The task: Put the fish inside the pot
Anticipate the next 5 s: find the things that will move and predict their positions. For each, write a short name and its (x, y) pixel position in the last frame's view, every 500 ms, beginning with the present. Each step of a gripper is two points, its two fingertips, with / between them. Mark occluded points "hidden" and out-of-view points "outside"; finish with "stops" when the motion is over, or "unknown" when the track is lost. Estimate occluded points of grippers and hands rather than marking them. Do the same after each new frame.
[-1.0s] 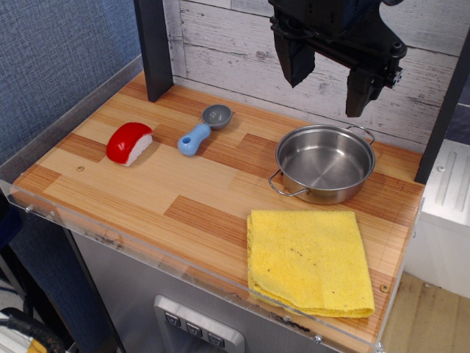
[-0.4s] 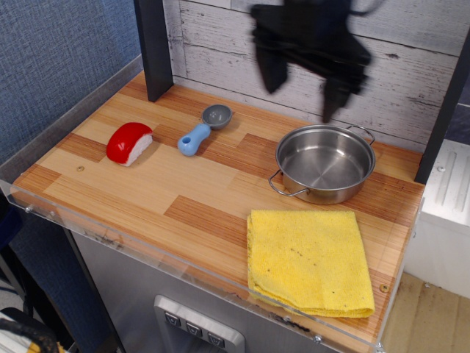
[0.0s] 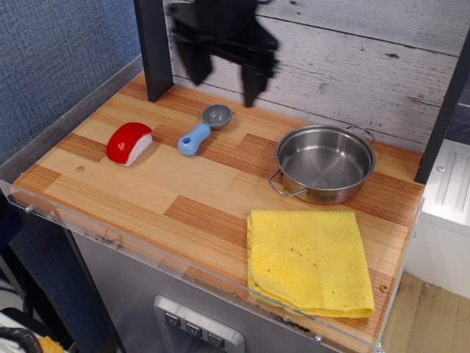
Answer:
red and white fish sushi: (129, 143) (129, 143) (129, 143) (129, 143) (128, 143) (126, 142) (123, 143) (173, 109) (242, 74) (317, 100) (336, 135)
black robot gripper: (199, 83)/(248, 107) (154, 101)/(198, 122) (118, 110)/(159, 126) (97, 124)/(137, 139) (98, 136)/(137, 150) (100, 139)/(136, 152) (104, 143)/(133, 154) (156, 108)/(187, 120) (225, 74)/(258, 88) (300, 99)/(334, 114) (319, 132)/(352, 150)

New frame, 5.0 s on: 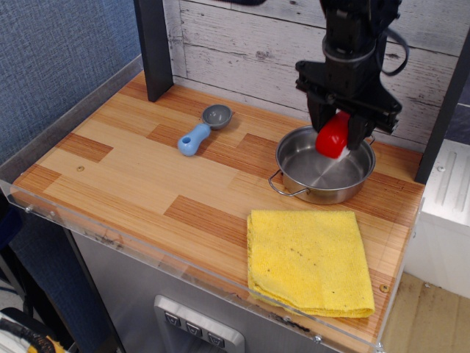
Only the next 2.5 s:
red and white fish sushi: (336, 135) (325, 148) (313, 161) (314, 164) stops
black robot gripper: (319, 132)/(352, 150) (307, 145)/(339, 163) (295, 158)/(326, 176) (293, 153)/(331, 174) (290, 149)/(336, 172) (286, 95)/(336, 115)

